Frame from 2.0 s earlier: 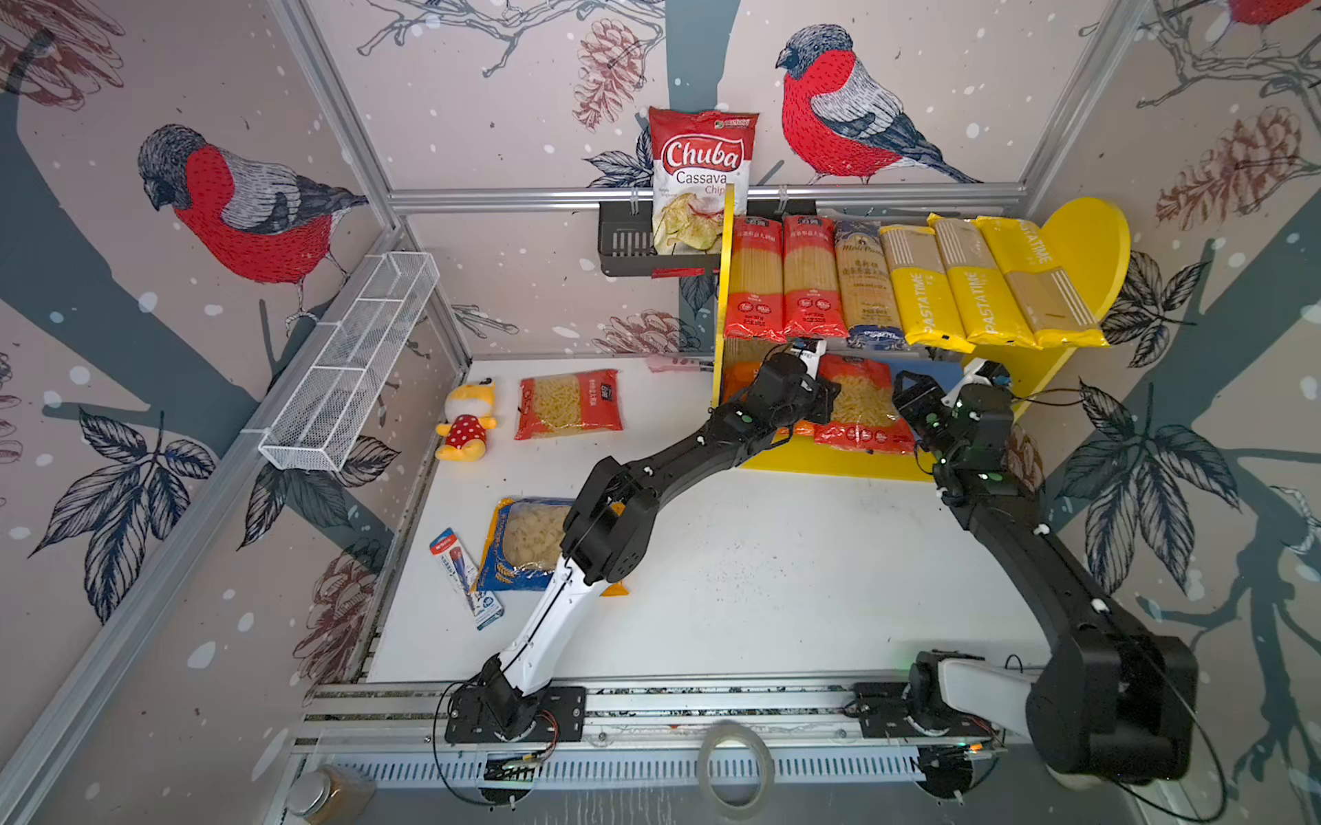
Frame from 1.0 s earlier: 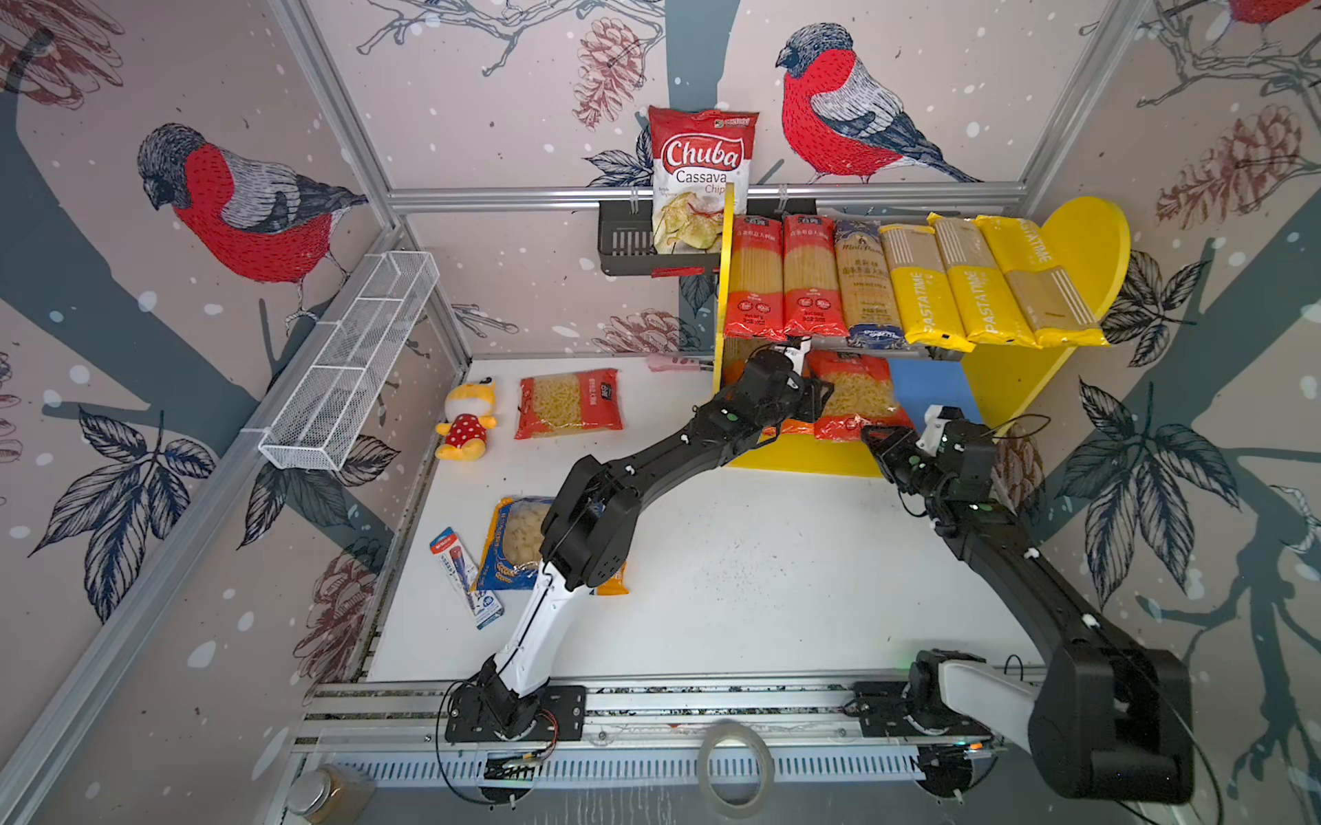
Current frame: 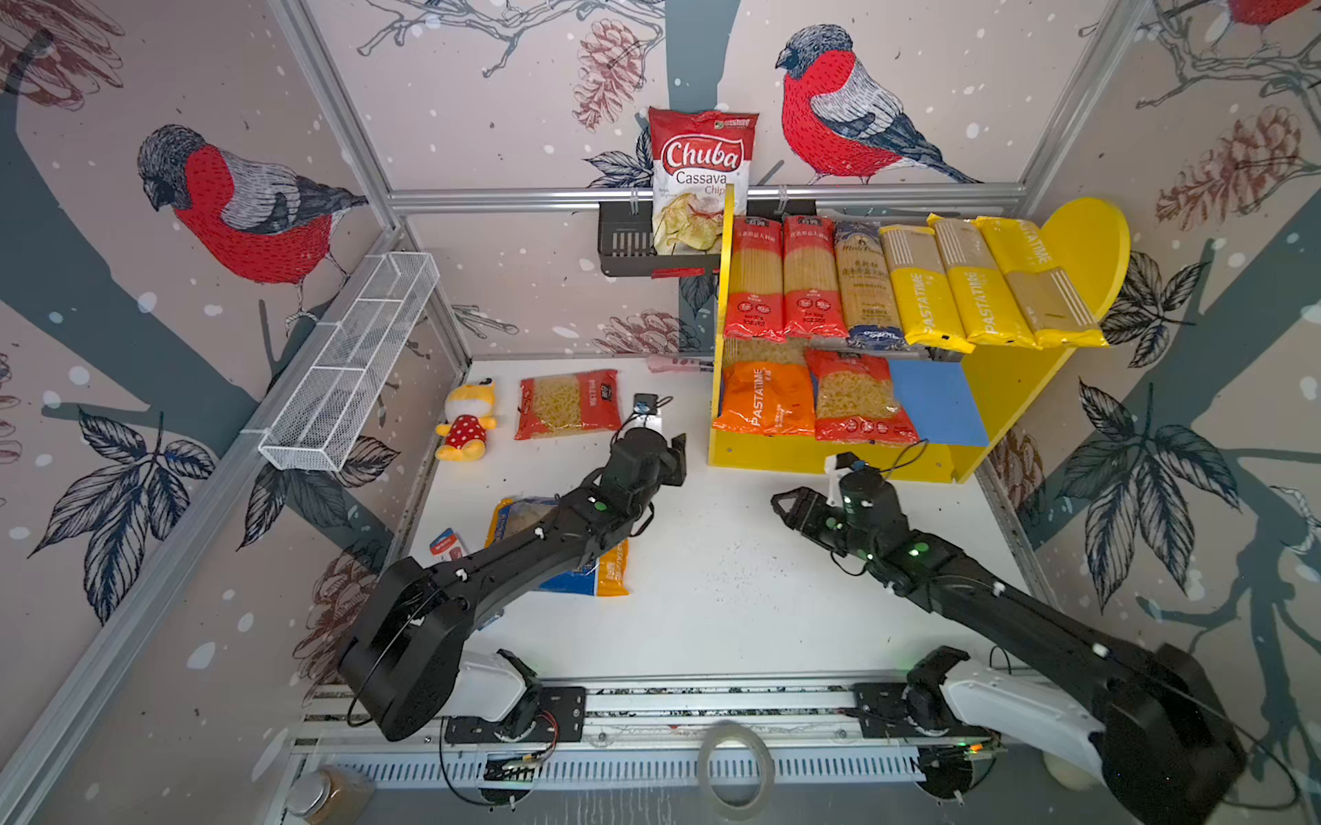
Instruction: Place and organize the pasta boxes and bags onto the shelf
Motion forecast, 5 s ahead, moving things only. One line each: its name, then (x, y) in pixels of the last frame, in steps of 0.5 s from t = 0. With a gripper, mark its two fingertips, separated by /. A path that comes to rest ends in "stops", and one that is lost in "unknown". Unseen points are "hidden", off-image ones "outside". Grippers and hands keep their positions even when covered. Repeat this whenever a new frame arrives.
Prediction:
red fusilli bag: (570, 404) (570, 404) (570, 404) (572, 401) (580, 393) (594, 407) (626, 440) (703, 502) (735, 546) (767, 542) (782, 540)
robot's left gripper: (655, 434)/(683, 436) (604, 422)/(632, 420) (590, 412)/(618, 414) (598, 412)/(605, 412) (596, 395)/(598, 395) (597, 402)/(599, 402) (622, 414)/(624, 414) (723, 472)/(725, 473) (757, 505)/(759, 506) (811, 485)/(824, 490) (716, 498)/(744, 507)
robot's right gripper: (773, 498)/(794, 511) (750, 505)/(774, 515) (772, 513)/(796, 523) (776, 510)/(800, 521) (775, 510)/(799, 522) (771, 507)/(796, 519) (761, 504)/(785, 515) (726, 502)/(750, 510) (727, 537)/(752, 541) (815, 510)/(841, 522) (825, 503)/(853, 521)

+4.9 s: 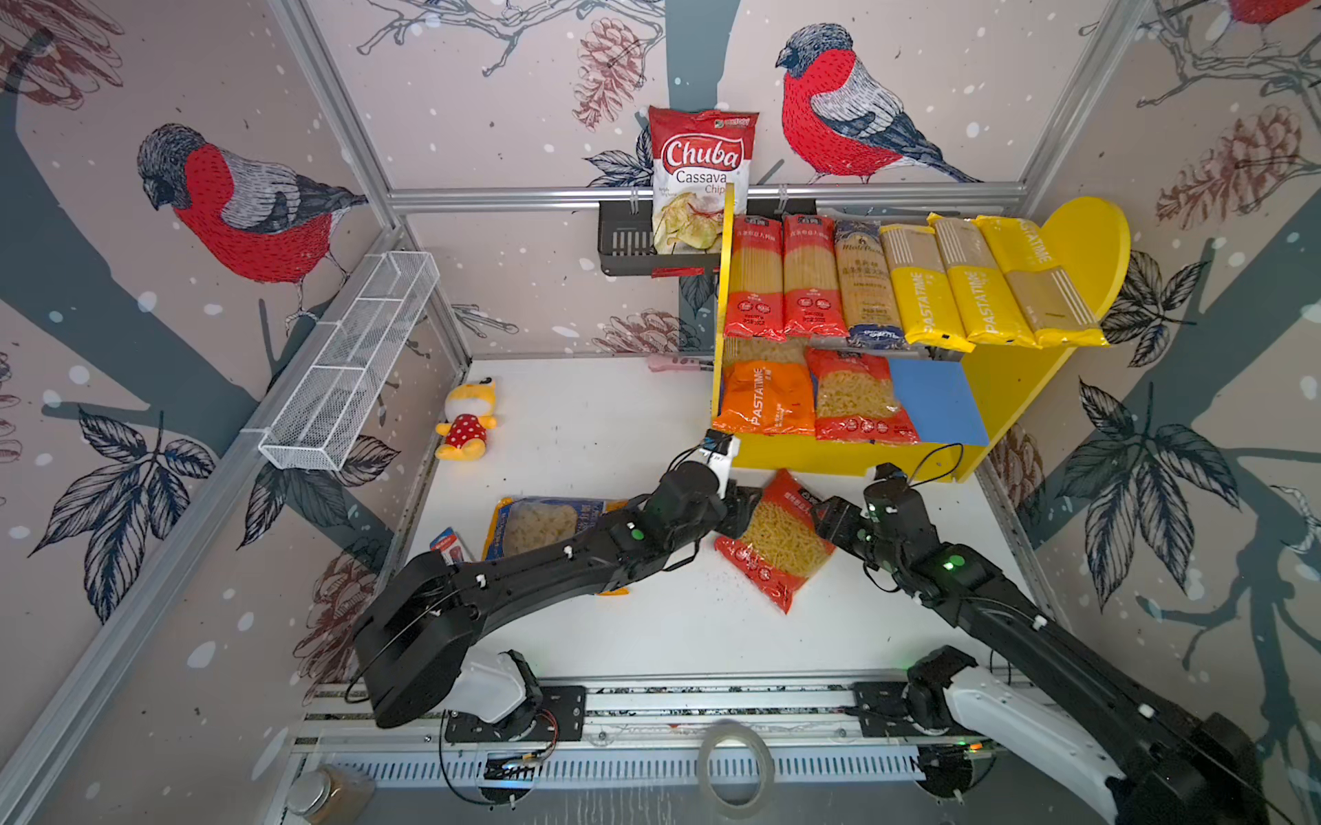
red fusilli bag: (780, 540) (788, 540) (798, 542) (807, 544) (806, 544) (805, 544) (814, 537) (844, 498) (881, 448) (923, 408) (907, 408)
robot's left gripper: (738, 484)/(761, 492) (707, 530)/(732, 532) (751, 560)/(755, 561) (746, 548)/(762, 552) (751, 537)/(774, 540) (770, 551)/(775, 552) (782, 548)/(784, 548) (812, 510)/(814, 511) (855, 454)/(858, 456) (885, 407)/(888, 408) (877, 395)/(880, 396)
robot's right gripper: (813, 509)/(842, 525) (823, 528)/(845, 549) (821, 521)/(828, 527) (829, 504)/(852, 522) (833, 541)/(858, 564) (825, 543)/(833, 549) (830, 532)/(832, 534) (862, 495)/(864, 496) (914, 445)/(916, 447) (953, 408)/(955, 410) (947, 392)/(966, 414)

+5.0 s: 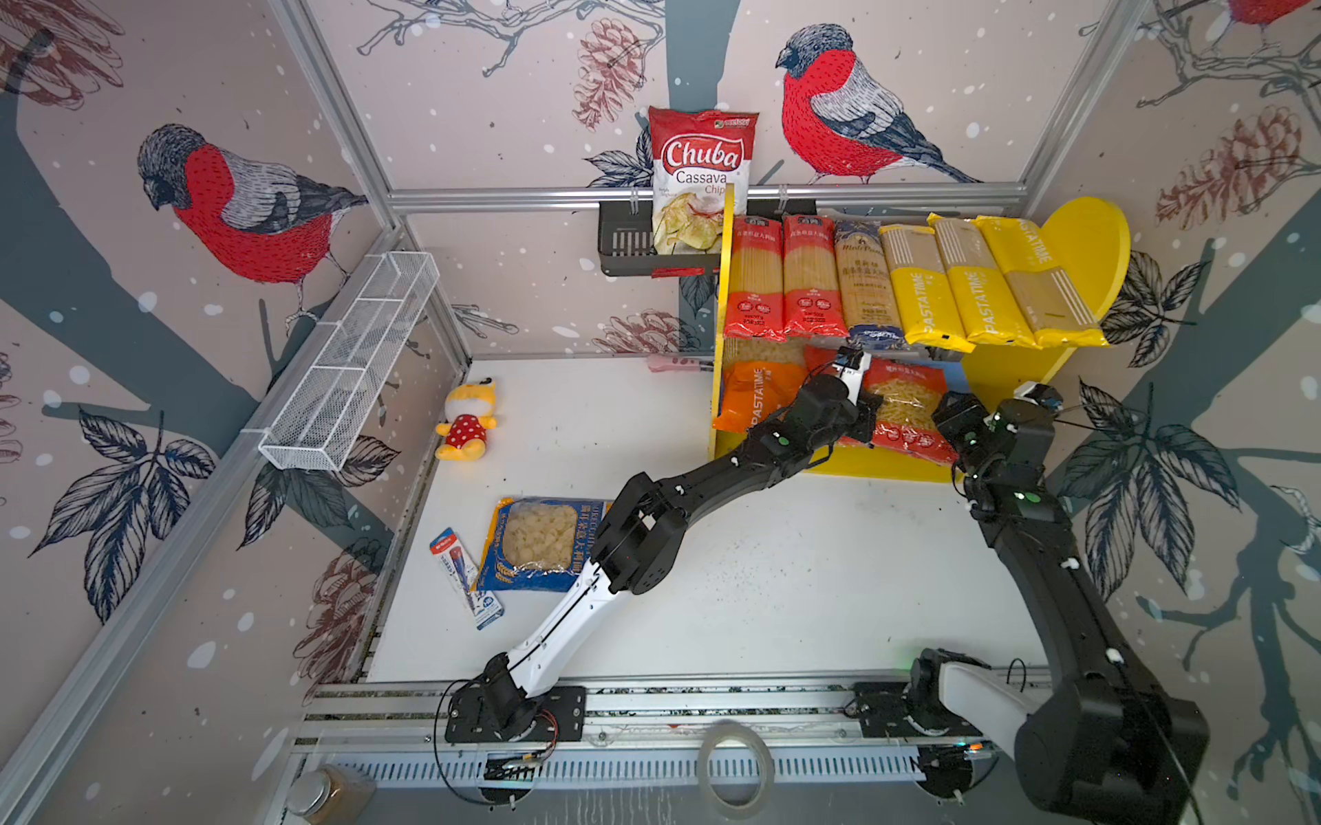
red fusilli bag: (906, 408) (912, 408) (915, 408) (923, 396) (925, 395) stops
robot's left gripper: (878, 396)/(880, 396) (886, 400)/(888, 401) (892, 398)/(895, 399) (865, 404)/(879, 409) (856, 424)/(871, 431) (833, 433)/(849, 440) (816, 438)/(833, 445) (796, 460)/(812, 466) (740, 477)/(756, 483) (709, 468)/(726, 472) (701, 472)/(719, 477)
robot's right gripper: (947, 394)/(966, 417) (911, 432)/(926, 466) (904, 430)/(905, 459) (935, 415)/(936, 428) (946, 410)/(949, 419) (911, 398)/(920, 422) (927, 403)/(935, 428) (892, 444)/(901, 465) (870, 425)/(876, 437) (862, 413)/(867, 424) (905, 425)/(913, 445)

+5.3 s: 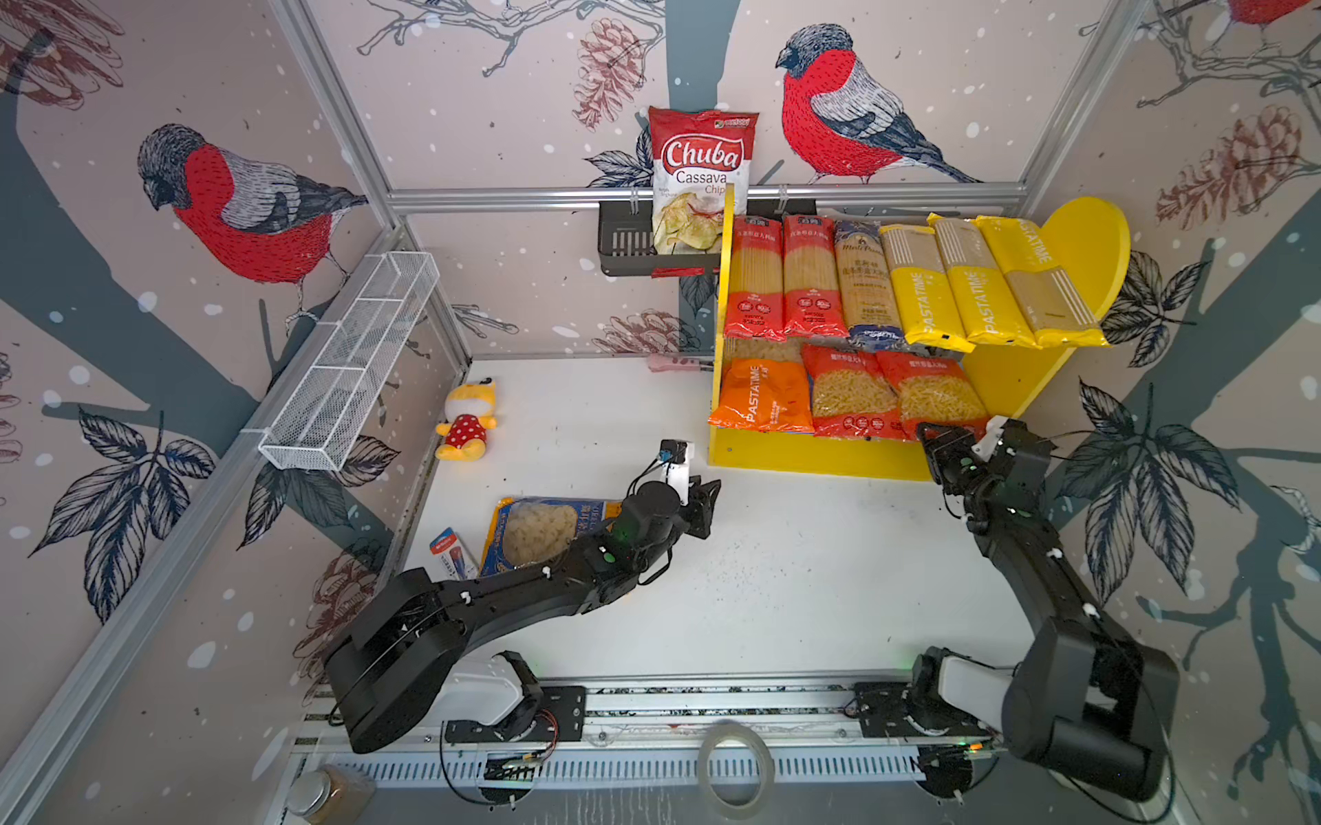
blue and yellow pasta bag: (557, 544) (557, 544) (557, 544) (557, 544) (557, 544) (557, 544) (554, 543) (553, 542) (553, 542) (573, 537) (640, 538)
robot's left gripper: (701, 478)/(718, 483) (661, 471)/(685, 473) (584, 481)/(621, 475) (549, 488)/(589, 476) (553, 492)/(593, 482) (563, 491)/(602, 483) (577, 486)/(615, 479) (577, 496)/(614, 487) (539, 513)/(576, 495) (544, 491)/(581, 476) (604, 494)/(640, 490)
robot's right gripper: (920, 425)/(925, 440) (907, 418)/(915, 440) (774, 516)/(794, 528) (643, 535)/(663, 539) (607, 548)/(622, 551) (613, 551)/(630, 556) (642, 545)/(643, 545) (626, 543)/(646, 546) (585, 546)/(609, 554) (615, 538)/(620, 540) (722, 536)/(729, 534)

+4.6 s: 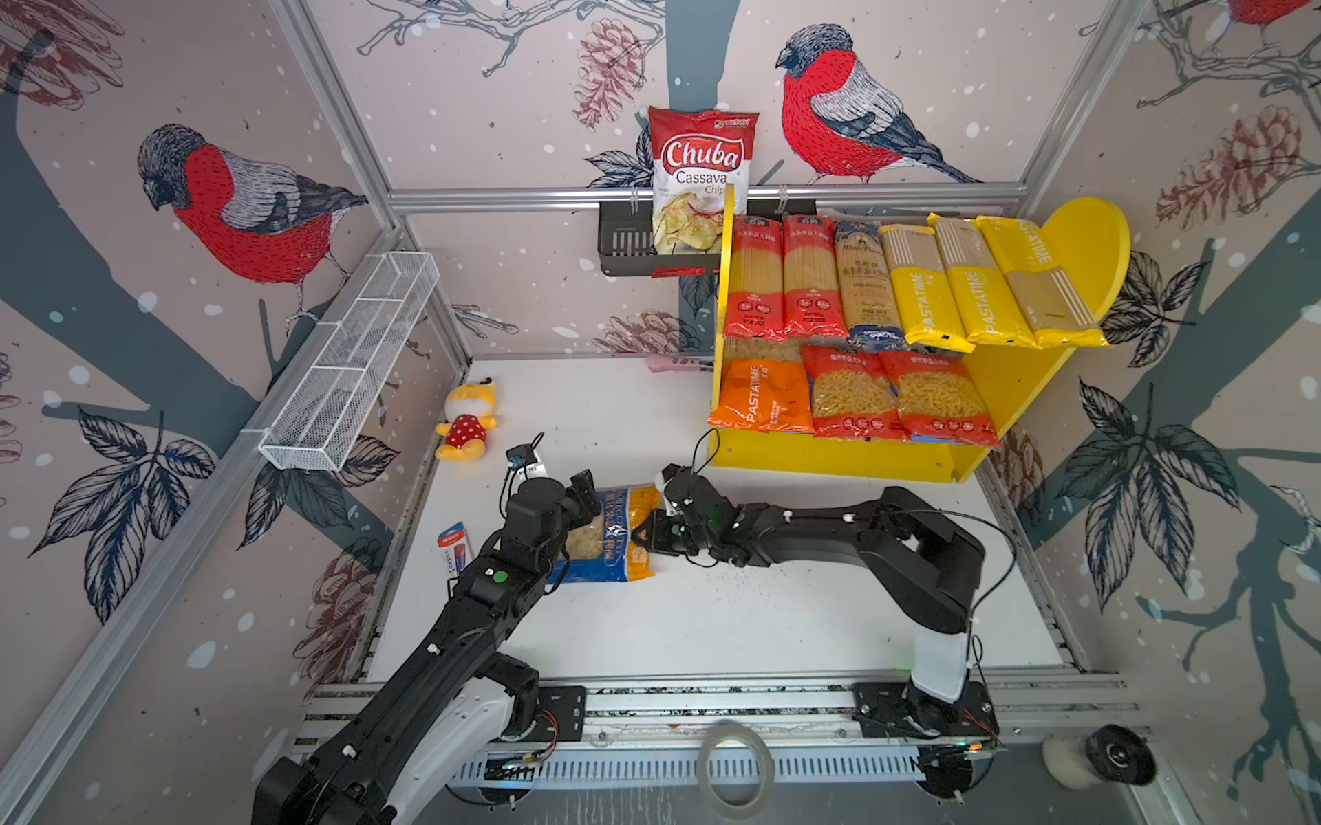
blue and yellow pasta bag: (588, 534) (652, 539) (703, 542) (706, 542) (721, 540) (726, 542) (776, 549) (786, 551) stops
robot's left gripper: (550, 487)/(587, 473) (616, 496)/(652, 494) (608, 519)/(644, 513) (659, 555)/(687, 556) (714, 537)/(744, 547) (645, 514)/(681, 514) (723, 557)/(754, 566) (719, 539)/(748, 544) (737, 544)/(761, 546) (753, 544)/(762, 544) (757, 540)/(766, 541)
robot's right gripper: (631, 535)/(637, 536) (744, 527)/(760, 522) (750, 554)/(781, 562) (763, 537)/(784, 556) (797, 511)/(820, 532) (754, 546)/(780, 569) (794, 513)/(816, 539) (828, 533)/(855, 556) (811, 546)/(834, 564) (812, 548)/(820, 554) (818, 544)/(825, 550)

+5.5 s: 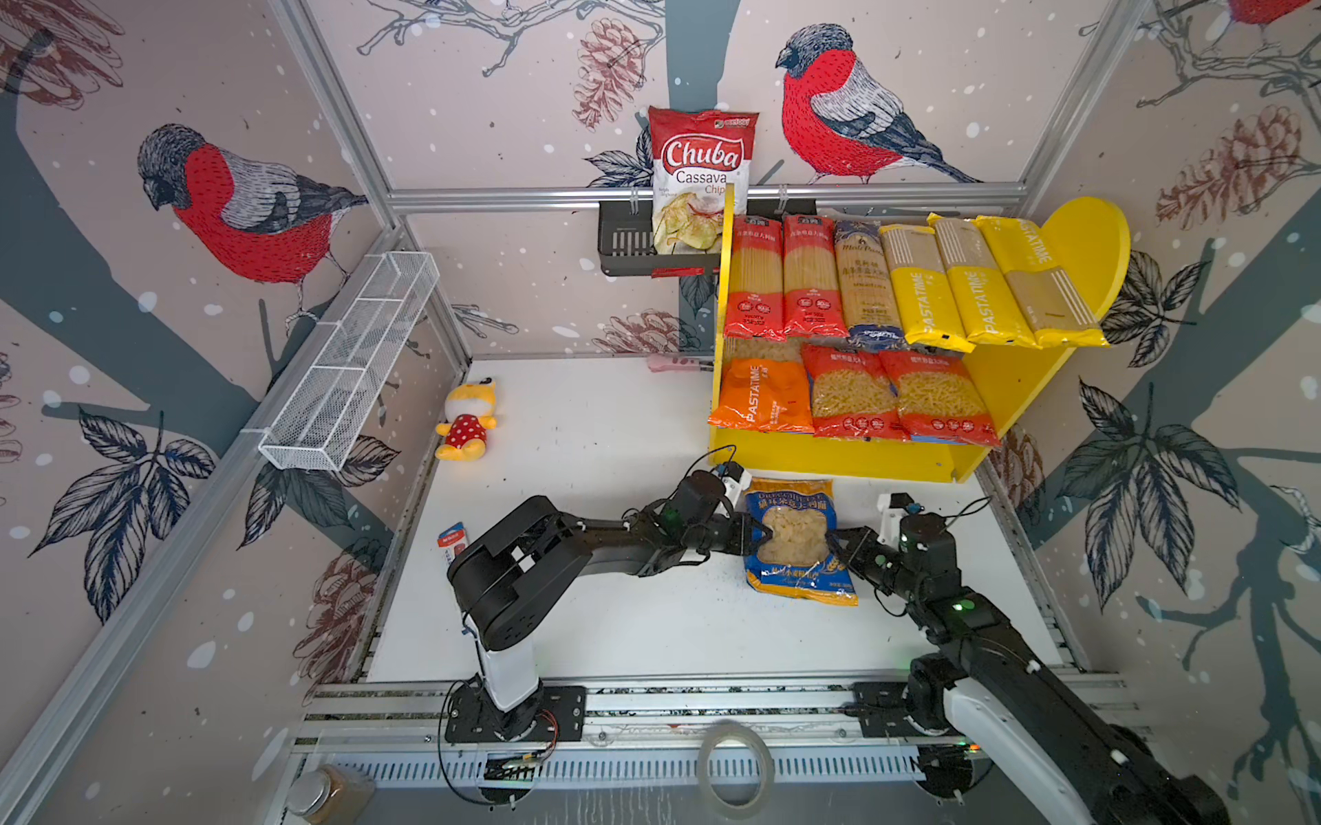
blue and yellow pasta bag: (797, 540) (800, 533) (810, 509) (817, 490) (810, 489) (798, 490) (797, 489) (807, 479) (820, 468) stops
robot's left gripper: (764, 534)/(772, 535) (769, 526)/(776, 528) (790, 489)/(797, 491) (788, 471)/(796, 473) (791, 464)/(798, 466) (759, 471)/(778, 474) (745, 525)/(768, 529) (768, 525)/(774, 526) (799, 489)/(803, 490) stops
robot's right gripper: (827, 533)/(830, 535) (834, 529)/(836, 530) (855, 496)/(856, 498) (852, 472)/(858, 479) (852, 500)/(870, 516) (839, 529)/(859, 547) (832, 543)/(849, 561) (833, 533)/(840, 542) (854, 483)/(856, 486) (852, 490)/(865, 507) (834, 519)/(848, 544)

